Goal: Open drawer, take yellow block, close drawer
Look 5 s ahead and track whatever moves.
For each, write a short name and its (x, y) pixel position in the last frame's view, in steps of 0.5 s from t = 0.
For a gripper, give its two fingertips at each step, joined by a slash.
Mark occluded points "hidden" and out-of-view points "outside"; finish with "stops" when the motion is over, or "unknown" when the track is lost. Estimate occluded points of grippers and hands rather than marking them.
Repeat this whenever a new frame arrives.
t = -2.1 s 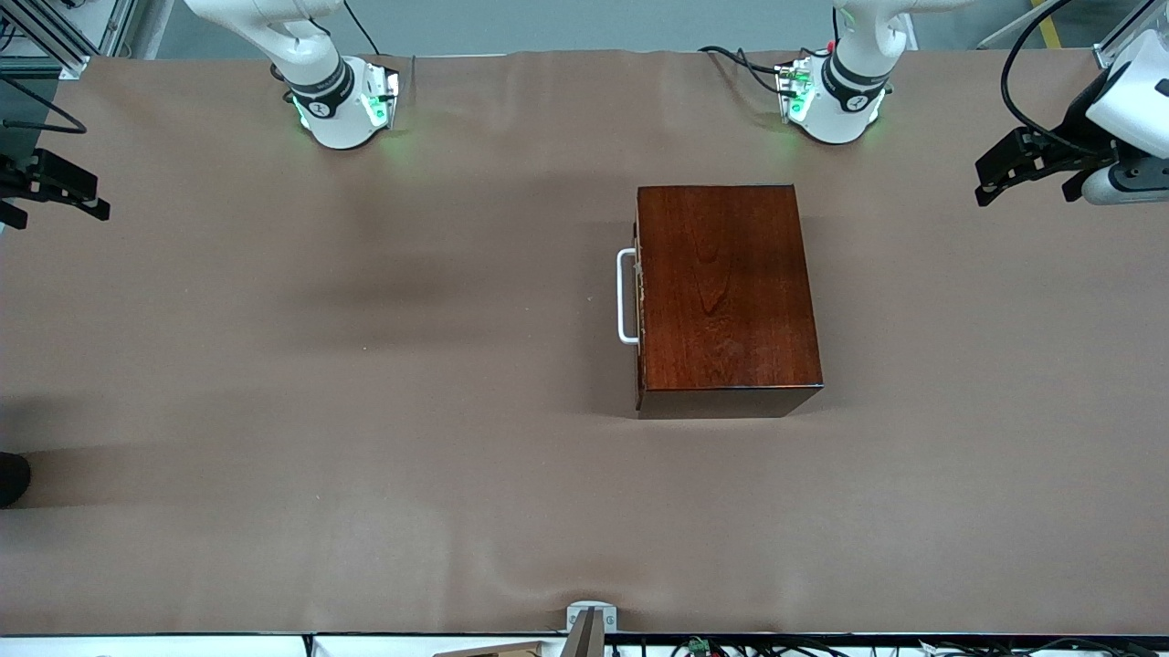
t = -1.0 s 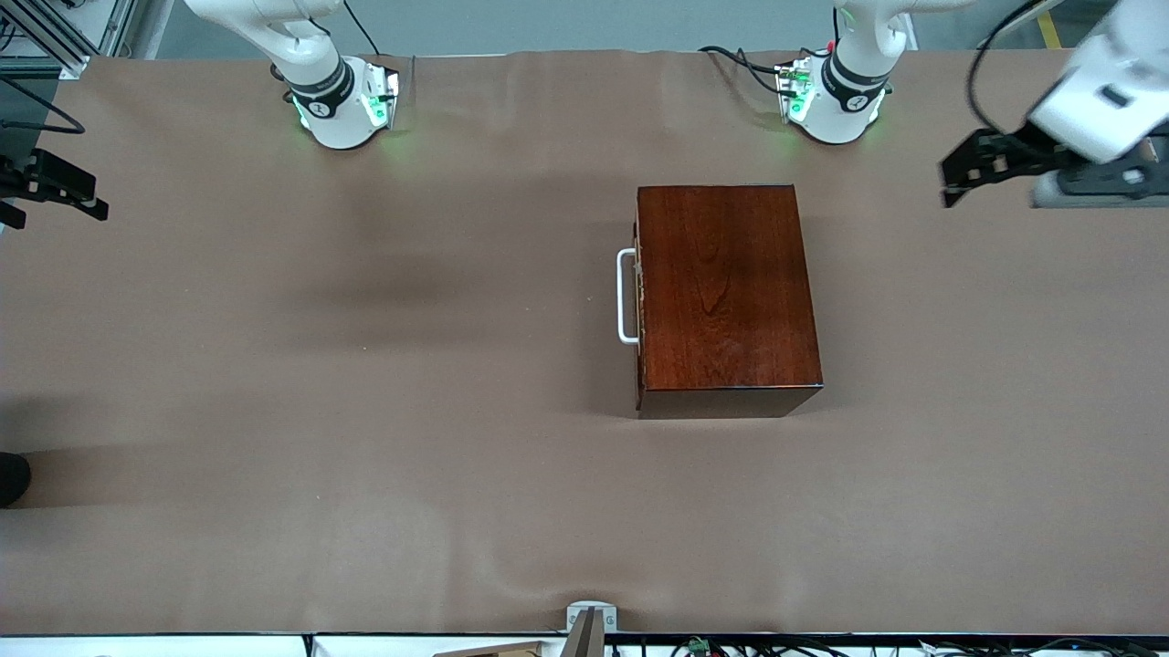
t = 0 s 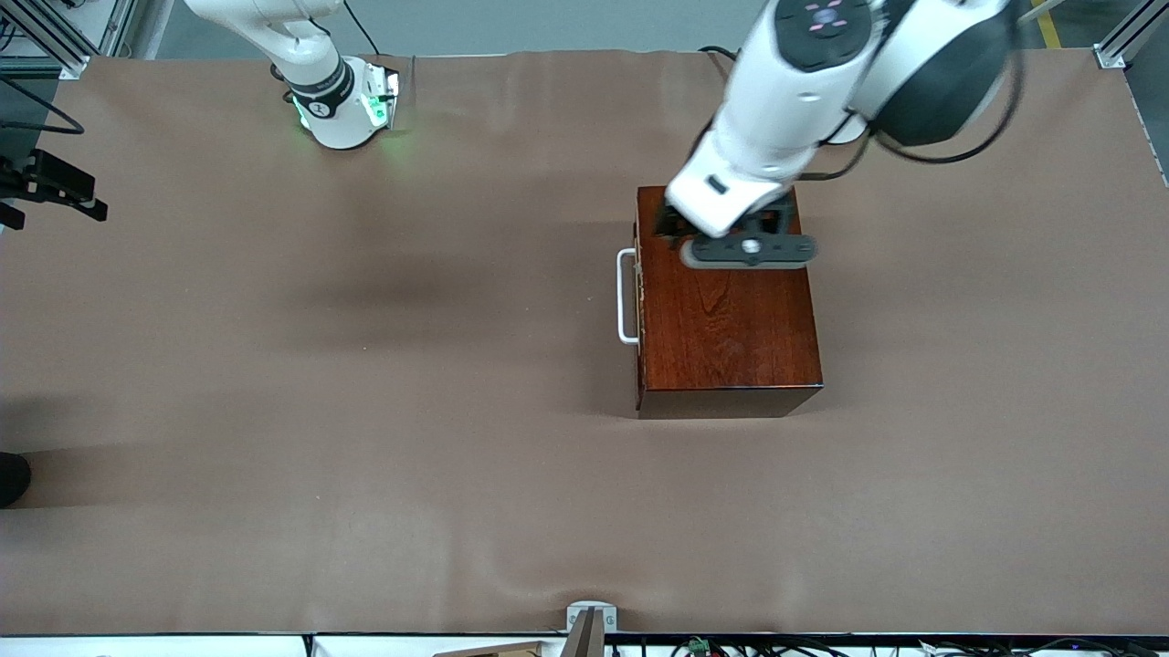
wooden drawer with white handle: (714, 299) (714, 299) (714, 299) (714, 299) (714, 299) (709, 299) (695, 299) (678, 299) (661, 299) (642, 299) (626, 299)
yellow block: hidden hidden hidden hidden hidden hidden hidden (630, 279) (613, 278) (596, 277) (580, 277)
robot's left gripper: (674, 244)/(742, 244) (574, 272)/(636, 268) (558, 286)/(611, 281) (572, 302)/(623, 296) (578, 305)/(627, 299) (570, 310)/(619, 301) (551, 309)/(601, 299) (533, 309)/(583, 299) (515, 309)/(565, 299) (498, 305)/(549, 298) (481, 301)/(533, 297)
robot's right gripper: (25, 222)/(103, 214) (24, 222)/(102, 215) (22, 223)/(100, 215) (23, 224)/(100, 216) (22, 227)/(100, 220) (22, 229)/(100, 222) (22, 229)/(99, 222) (20, 230)/(97, 224) (18, 233)/(94, 228) (14, 239)/(88, 236) (18, 247)/(90, 245)

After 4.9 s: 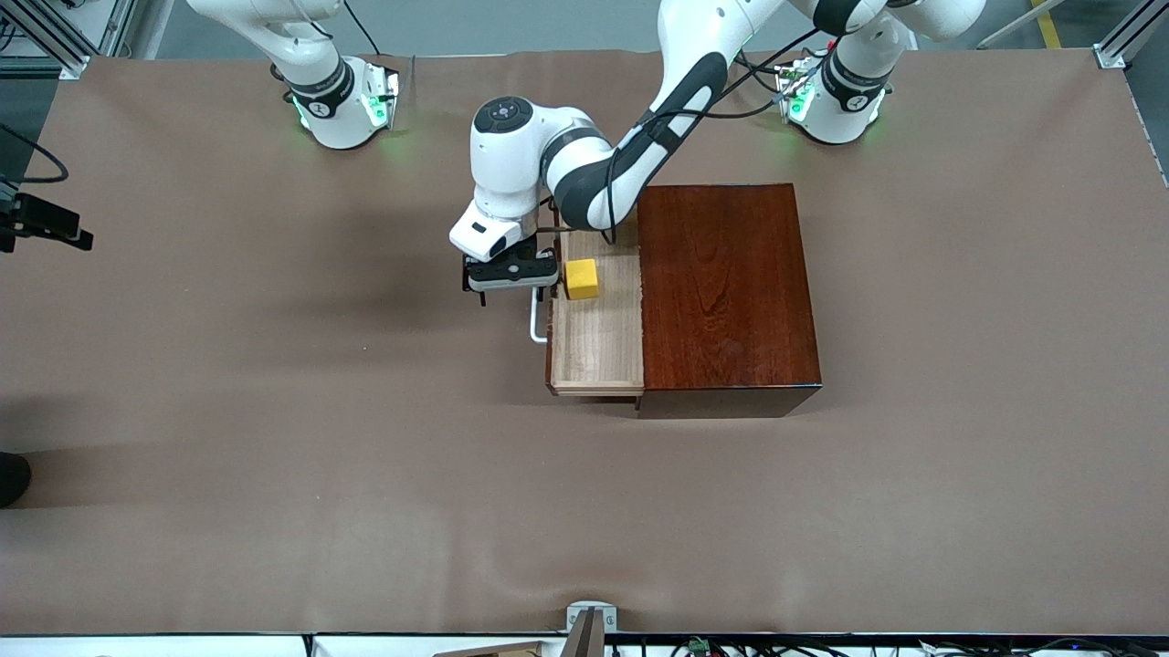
robot's left gripper: (483, 302)/(535, 297) (479, 301)/(531, 297) (478, 298)/(530, 293) (477, 295)/(530, 290) (442, 249)/(500, 246) (562, 251)/(626, 232) (717, 280)/(787, 250) (850, 299)/(928, 273) (927, 288)/(1010, 272) (981, 246)/(1064, 237) (972, 210)/(1052, 202)
robot's right gripper: (15, 244)/(88, 242) (48, 249)/(118, 252) (91, 232)/(158, 244) (130, 224)/(193, 245) (160, 217)/(218, 245) (206, 208)/(259, 244) (269, 203)/(315, 247) (339, 200)/(375, 250) (390, 195)/(420, 248) (456, 202)/(479, 254) (504, 215)/(517, 267)

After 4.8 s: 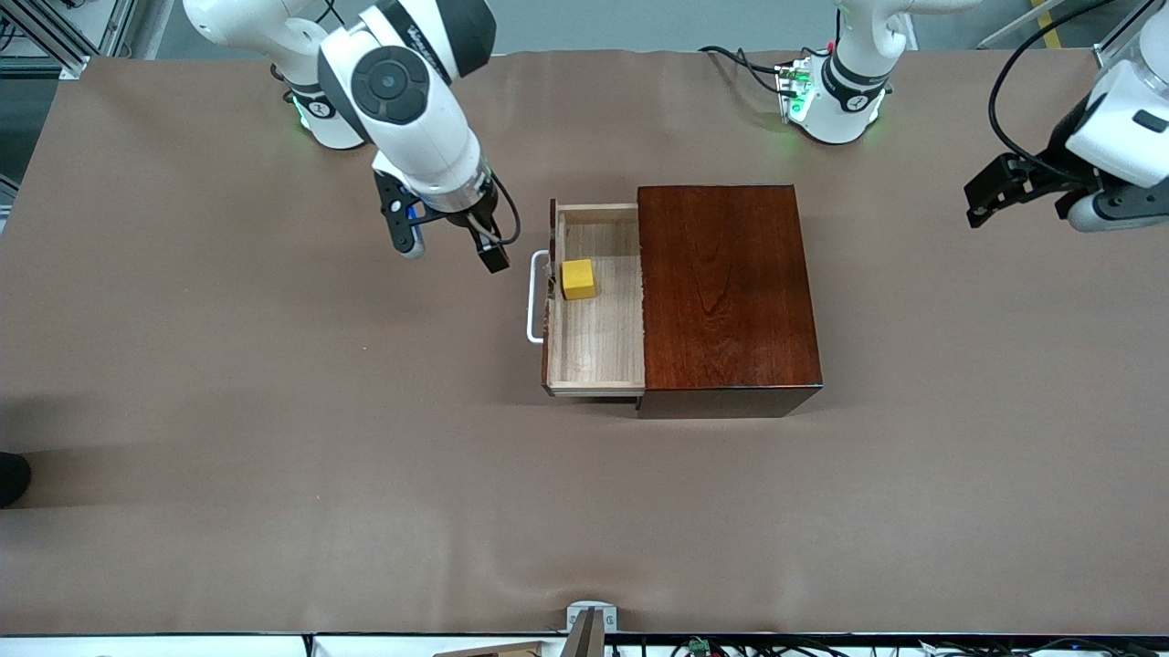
yellow block: (577, 277) (577, 277) (577, 277) (578, 277) (579, 276) (580, 275) (578, 275) (561, 283) (535, 300) (500, 318) (445, 332)
robot's left gripper: (974, 221)/(1056, 213) (981, 205)/(1062, 200) (1013, 198)/(1097, 195) (1017, 201)/(1101, 198) (1015, 210)/(1098, 207) (1020, 214)/(1102, 210) (1028, 214)/(1110, 209) stops
robot's right gripper: (483, 209)/(501, 261) (538, 222)/(545, 273) (563, 231)/(567, 280) (572, 240)/(576, 287) (574, 243)/(578, 290) (580, 253)/(583, 283) (584, 257)/(586, 285) (568, 263)/(569, 293) (537, 286)/(538, 317) (501, 302)/(507, 334) (437, 315)/(452, 344)

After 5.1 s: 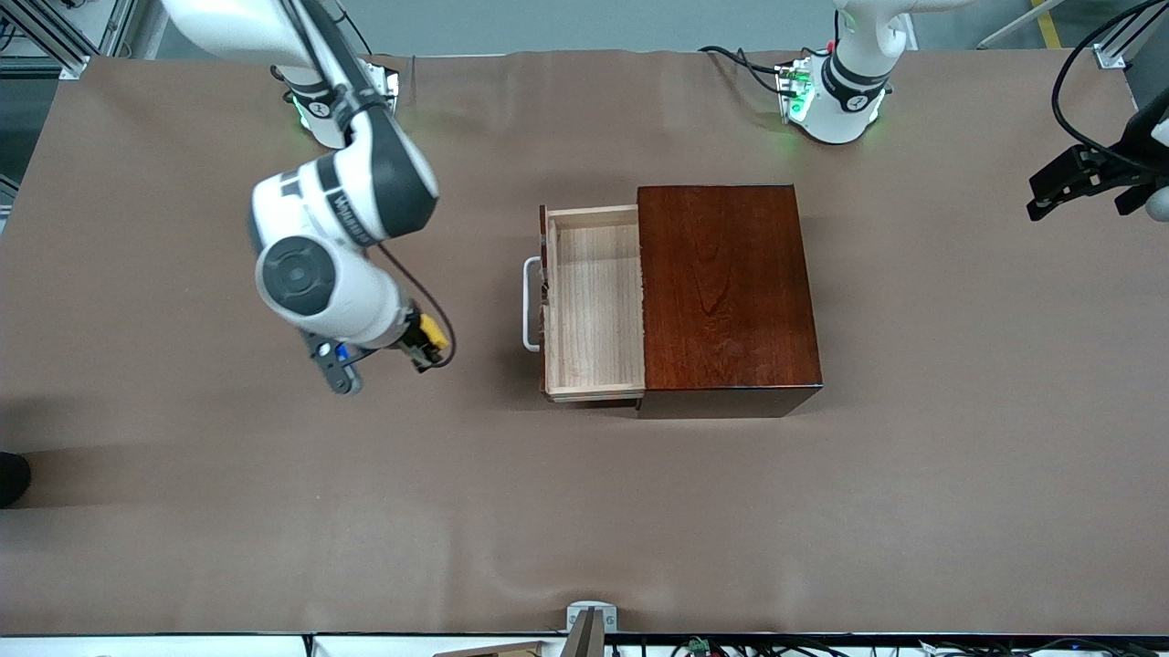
yellow block: (427, 336) (358, 358) (298, 369) (238, 379) (227, 375) (236, 371) (244, 369) stops
robot's left gripper: (1034, 214)/(1116, 208) (1036, 214)/(1118, 208) (1035, 215)/(1117, 208) (1035, 215)/(1117, 209) (1034, 215)/(1115, 209) (1028, 215)/(1110, 210) (892, 221)/(969, 219) (683, 249)/(749, 234) (536, 277)/(590, 255) (462, 296)/(507, 273) (462, 301)/(501, 277)
robot's right gripper: (416, 321)/(433, 349) (339, 347)/(362, 371) (271, 363)/(298, 379) (212, 370)/(240, 378) (205, 368)/(233, 372) (219, 363)/(246, 367) (227, 360)/(253, 364) (224, 358)/(258, 364) (201, 359)/(248, 366) (167, 348)/(218, 354) (127, 328)/(183, 334)

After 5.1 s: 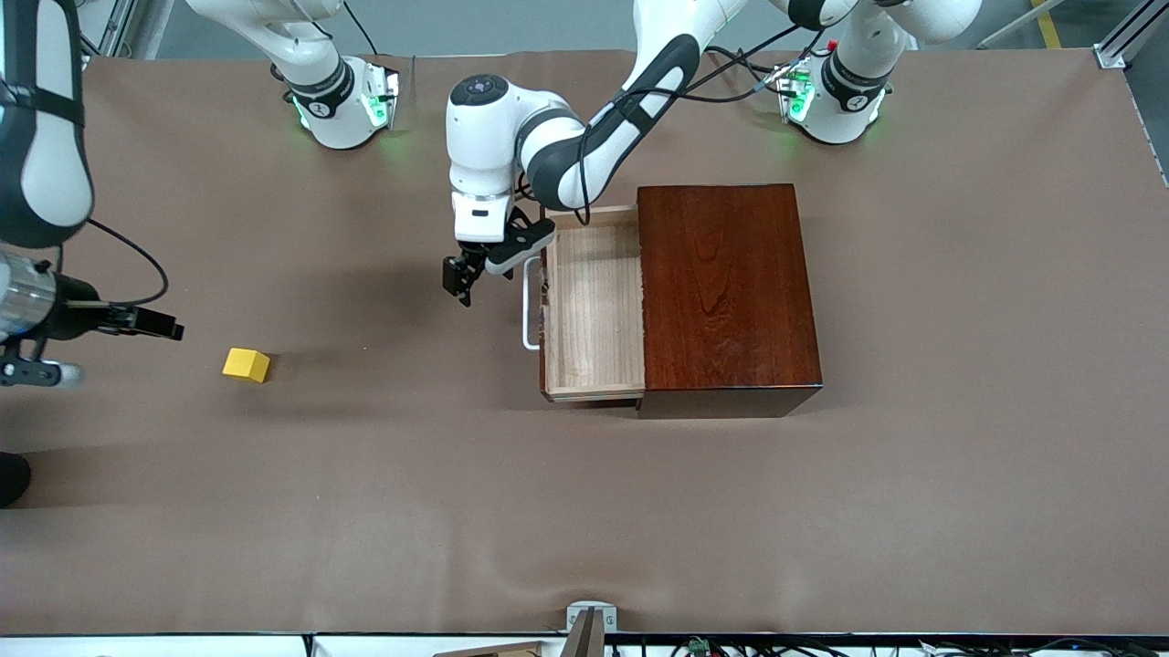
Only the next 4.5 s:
wooden drawer with white handle: (619, 301) (621, 301) (678, 300) (714, 299) stops
robot's left gripper: (465, 303)/(504, 278) (482, 312)/(517, 283) (542, 323)/(573, 286) (588, 331)/(615, 290) (582, 329)/(611, 287) (608, 314)/(650, 269) (727, 304)/(780, 260) (880, 279)/(946, 244) (980, 278)/(1058, 255) (1020, 274)/(1103, 263)
robot's right gripper: (121, 328)/(178, 333) (84, 294)/(145, 298) (48, 264)/(117, 265) (21, 231)/(95, 232) stops

